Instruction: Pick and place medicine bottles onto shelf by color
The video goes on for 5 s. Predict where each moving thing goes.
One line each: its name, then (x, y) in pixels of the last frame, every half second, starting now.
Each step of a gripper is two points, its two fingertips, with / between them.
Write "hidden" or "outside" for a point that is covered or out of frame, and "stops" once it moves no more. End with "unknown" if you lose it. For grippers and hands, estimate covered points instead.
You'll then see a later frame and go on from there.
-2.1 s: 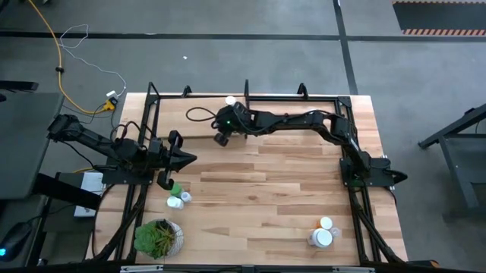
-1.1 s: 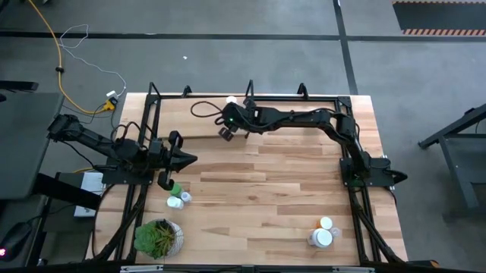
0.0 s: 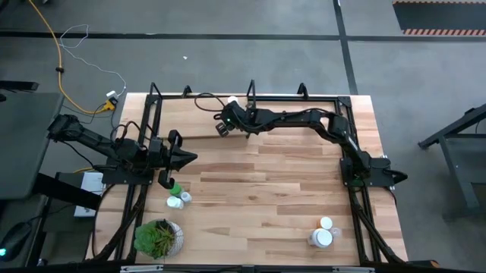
robot's right gripper: (227, 118)/(232, 115) (228, 118)/(233, 115) (228, 117)/(234, 113) (226, 117)/(235, 110) (223, 115)/(232, 108) (212, 124)/(218, 115) (230, 106)/(237, 94) (282, 130)/(291, 120) (305, 118)/(316, 114) (305, 114)/(316, 110) (308, 115)/(319, 111)

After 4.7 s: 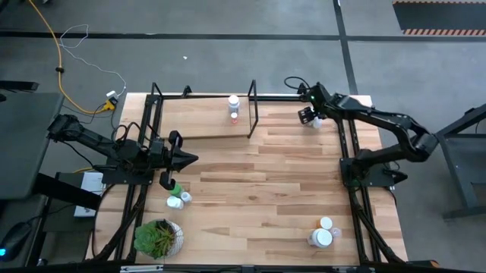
white bottle with blue label: (313, 118) (313, 118) (313, 118) (308, 116) (286, 137) (250, 150) hidden (241, 124) stops
robot's right gripper: (308, 113)/(319, 109) (307, 115)/(317, 112) (307, 116)/(317, 112) (307, 114)/(314, 112) (285, 137)/(291, 132) (245, 158)/(247, 151) (233, 129)/(236, 121) (236, 123)/(239, 116) (237, 125)/(241, 118) (235, 123)/(240, 116) (234, 119)/(240, 109)

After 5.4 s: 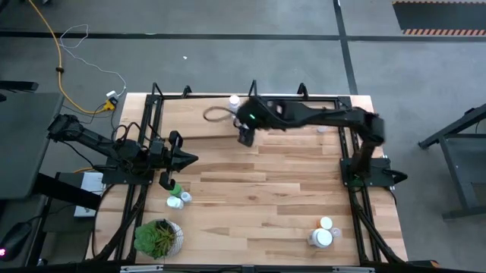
robot's left gripper: (198, 158)/(198, 158) (198, 157)/(198, 157) (199, 157)/(199, 158) (211, 162)/(210, 174) (217, 156)/(217, 172) (190, 169)/(195, 181) (173, 178)/(181, 189) (171, 182)/(179, 194) (169, 180)/(176, 192) (169, 182)/(176, 193) (172, 182)/(177, 189)
robot's right gripper: (239, 128)/(243, 116) (259, 153)/(263, 140) stops

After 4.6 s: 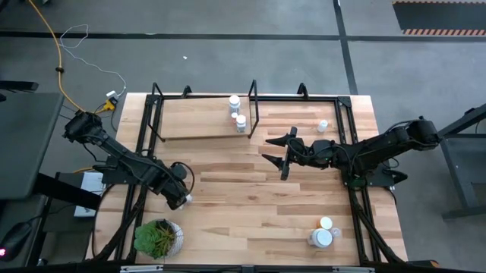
green bottle: hidden hidden (196, 147) (186, 108) (188, 104) (202, 102) (211, 103) (215, 105) (216, 106) (217, 107) hidden
robot's left gripper: (170, 182)/(176, 193) (175, 179)/(180, 187) (190, 136)/(197, 144) (174, 105)/(182, 110) (184, 97)/(193, 100) (189, 99)/(198, 101) (206, 98)/(214, 99) (209, 103)/(217, 105) (209, 103)/(219, 106) (209, 101)/(220, 107) (211, 94)/(221, 102)

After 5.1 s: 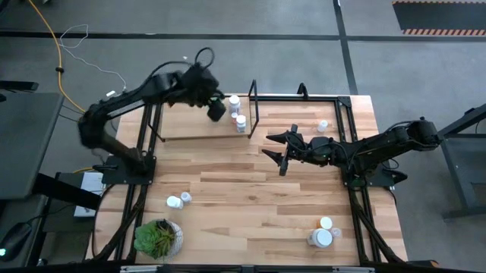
robot's left gripper: (214, 95)/(223, 104) (215, 137)/(216, 152) (204, 148)/(205, 163) stops
robot's right gripper: (262, 150)/(266, 138) (262, 150)/(266, 138) (262, 150)/(266, 138) (262, 150)/(266, 138) (262, 150)/(266, 138) (283, 140)/(293, 132) (318, 131)/(330, 131) (320, 121)/(331, 123) stops

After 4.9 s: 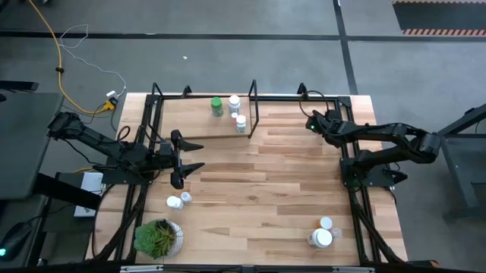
robot's right gripper: (320, 121)/(331, 124) (323, 122)/(328, 123) (317, 123)/(323, 123) (287, 142)/(291, 139) (259, 165)/(262, 159) (224, 147)/(228, 141) (216, 132)/(220, 127) (220, 126)/(224, 122) (219, 126)/(226, 121) (219, 123)/(226, 117) (216, 126)/(221, 118)

